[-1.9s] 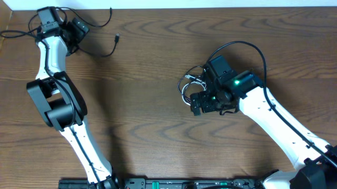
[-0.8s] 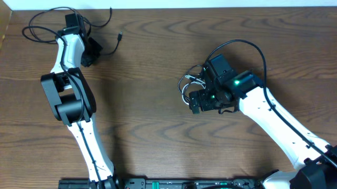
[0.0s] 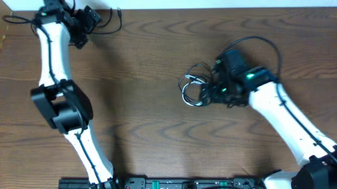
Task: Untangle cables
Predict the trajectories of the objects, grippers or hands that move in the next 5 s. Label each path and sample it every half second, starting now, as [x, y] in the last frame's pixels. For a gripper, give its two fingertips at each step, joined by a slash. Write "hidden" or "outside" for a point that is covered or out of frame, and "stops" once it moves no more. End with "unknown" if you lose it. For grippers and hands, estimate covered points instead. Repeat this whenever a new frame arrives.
short black cable: [195, 85] [197, 85] [198, 85] [199, 84] [202, 76] [212, 60] [188, 66] [170, 83] [183, 87] [184, 83] [187, 82]
white cable: [195, 90] [196, 91] [197, 92] [200, 92] [211, 92] [212, 108] [214, 116] [218, 116] stops
robot's left gripper: [88, 35]/[101, 18] [140, 69]/[163, 60] [184, 92]/[203, 96] [192, 95]/[192, 95] [213, 58]/[214, 59] [230, 26]/[231, 26] [174, 8]/[175, 7] [173, 45]/[173, 45] [190, 53]/[190, 52] [192, 51]/[193, 50] [162, 53]/[185, 52]
robot's right gripper: [199, 99]/[224, 99] [249, 77]/[271, 91] [265, 77]/[285, 95] [264, 81]/[284, 98] [233, 85]/[251, 94] [207, 85]/[229, 89] [218, 87]/[241, 96] [197, 76]/[209, 72] [189, 74]/[196, 66] [192, 72]/[192, 72] [201, 74]/[201, 74]

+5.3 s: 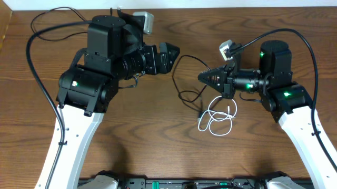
short black cable: [191, 86] [185, 85] [176, 88] [170, 89] [170, 89] [171, 89] [170, 89] [162, 84] [139, 75] [124, 64] [114, 58]
robot's left gripper: [155, 48]/[179, 50] [164, 63]/[178, 38] [171, 63]/[176, 43] [171, 63]/[175, 47] [171, 60]/[173, 49] [171, 58]/[173, 51] [171, 56]/[172, 53] [164, 51]/[164, 50] [122, 39]/[122, 38] [127, 23]/[127, 22] [80, 29]/[80, 28]
robot's right gripper: [199, 77]/[199, 77] [191, 72]/[191, 72] [174, 78]/[174, 78] [170, 76]/[170, 76] [170, 78]/[170, 78] [169, 79]/[169, 79] [169, 79]/[169, 79] [168, 88]/[177, 74] [184, 83]/[196, 76] [184, 84]/[196, 77] [185, 89]/[198, 81]

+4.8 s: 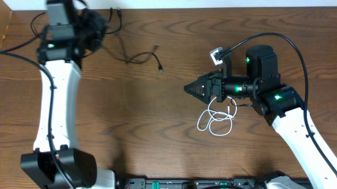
short black cable: [127, 54] [95, 63] [65, 73] [50, 77] [47, 78] [47, 78] [47, 78] [47, 78] [46, 77] stops
robot's left gripper: [102, 22]/[102, 21] [60, 42]/[60, 41] [23, 59]/[24, 58] [5, 65]/[9, 61] [2, 78]/[18, 63] outside/[3, 42] [24, 67]/[30, 62] [38, 81]/[40, 80] [22, 85]/[40, 71] [39, 58]/[58, 44] [66, 67]/[85, 57]
robot's right gripper: [185, 88]/[197, 81] [186, 88]/[200, 82] [188, 89]/[204, 83] [189, 90]/[206, 85] [189, 90]/[207, 85] [190, 91]/[207, 85] [190, 94]/[208, 89] [191, 94]/[208, 89] stops

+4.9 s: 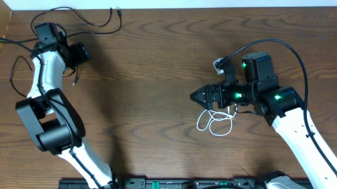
white cable: [217, 116] [217, 116] [217, 116] [217, 116] [217, 116] [217, 116] [217, 116] [217, 116] [218, 116] [203, 111] [203, 99]
robot's left gripper: [65, 64]/[86, 53] [69, 71]/[78, 67] [58, 80]/[66, 77] [47, 74]/[69, 66] [79, 61]/[96, 49] [149, 88]/[168, 85] [186, 107]/[204, 112] [196, 114]/[211, 119] [203, 121]/[205, 122] [212, 105]/[213, 105] [215, 81]/[216, 82]
robot's right gripper: [191, 96]/[209, 91] [191, 97]/[209, 92] [191, 98]/[209, 92] [192, 97]/[210, 92] [198, 97]/[219, 95] [243, 91]/[264, 104] [256, 93]/[276, 110] [256, 92]/[276, 110] [256, 93]/[275, 111] [247, 94]/[267, 108] [217, 95]/[234, 97]

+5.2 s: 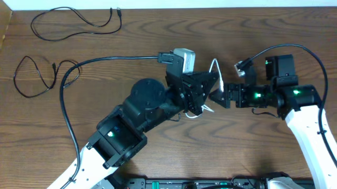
white cable: [204, 93] [198, 99] [176, 95] [161, 91] [163, 89] [172, 81] [180, 79] [183, 88] [180, 101] [66, 123] [183, 68]
robot's left gripper: [217, 74]/[218, 74] [218, 67]/[218, 67] [181, 60]/[182, 60] [169, 58]/[170, 58] [165, 56]/[166, 56] [151, 63]/[151, 63] [120, 85]/[121, 85] [83, 96]/[84, 95] [71, 102]/[72, 101] [120, 78]/[121, 77] [153, 46]/[154, 45]
robot's right gripper: [210, 96]/[227, 96] [187, 98]/[204, 97] [197, 106]/[197, 106] [171, 106]/[181, 101] [168, 107]/[171, 106] [204, 100]/[204, 100] [211, 76]/[211, 76] [253, 73]/[253, 73] [277, 84]/[277, 84] [249, 78]/[268, 85] [218, 90]/[236, 83]

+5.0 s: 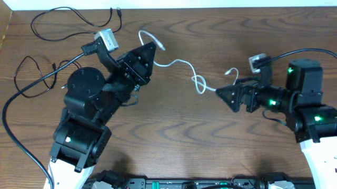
white cable: [183, 68] [134, 89] [133, 87] [133, 84] [148, 77] [160, 74] [164, 90] [167, 106] [170, 116] [170, 119] [170, 121]
robot's left gripper: [153, 46]/[154, 45] [157, 37]/[157, 37] [146, 29]/[146, 28] [141, 25]/[141, 25] [140, 24]/[140, 23] [140, 30]/[140, 29] [121, 68]/[128, 57] [141, 71]/[156, 68] [175, 90]/[186, 101] [180, 92]/[187, 100] [181, 93]/[186, 98]
robot's right gripper: [218, 90]/[236, 83] [198, 94]/[214, 87] [168, 93]/[185, 93] [166, 89]/[179, 91] [161, 96]/[167, 97] [166, 95]/[166, 95] [171, 95]/[171, 95] [178, 105]/[178, 105] [176, 112]/[176, 112] [175, 115]/[175, 115] [174, 115]/[174, 115]

